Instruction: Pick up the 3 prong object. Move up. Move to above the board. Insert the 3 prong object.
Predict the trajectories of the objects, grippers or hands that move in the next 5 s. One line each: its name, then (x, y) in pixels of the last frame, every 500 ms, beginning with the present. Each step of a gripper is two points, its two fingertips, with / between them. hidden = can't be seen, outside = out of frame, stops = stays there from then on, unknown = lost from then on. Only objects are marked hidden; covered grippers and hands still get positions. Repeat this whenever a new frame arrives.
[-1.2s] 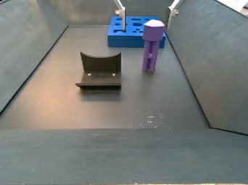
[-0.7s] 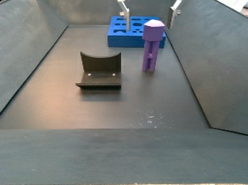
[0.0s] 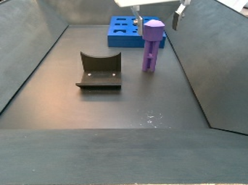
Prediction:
purple 3 prong object: (152, 45) (152, 45) (152, 45) (152, 45) (152, 45) (152, 44) (153, 44) (152, 40) (153, 28) (153, 12) (150, 4)
gripper: (142, 34)/(172, 29) (142, 34)/(171, 30) (141, 34)/(168, 30) (141, 37)/(167, 33) (141, 38)/(167, 33) (148, 36)/(160, 34) (146, 36)/(158, 34) (146, 35)/(157, 33) (148, 18)/(160, 17) outside outside

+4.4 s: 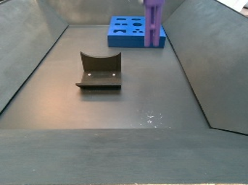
purple 3 prong object: (153, 14) (150, 5) (148, 0) hidden hidden (139, 0) (139, 2) (138, 8) (137, 13) (137, 18) (137, 21)
gripper: (146, 3)/(159, 1) outside outside outside outside outside outside outside (131, 1)/outside (131, 10)/(141, 9) (133, 14)/(142, 12)

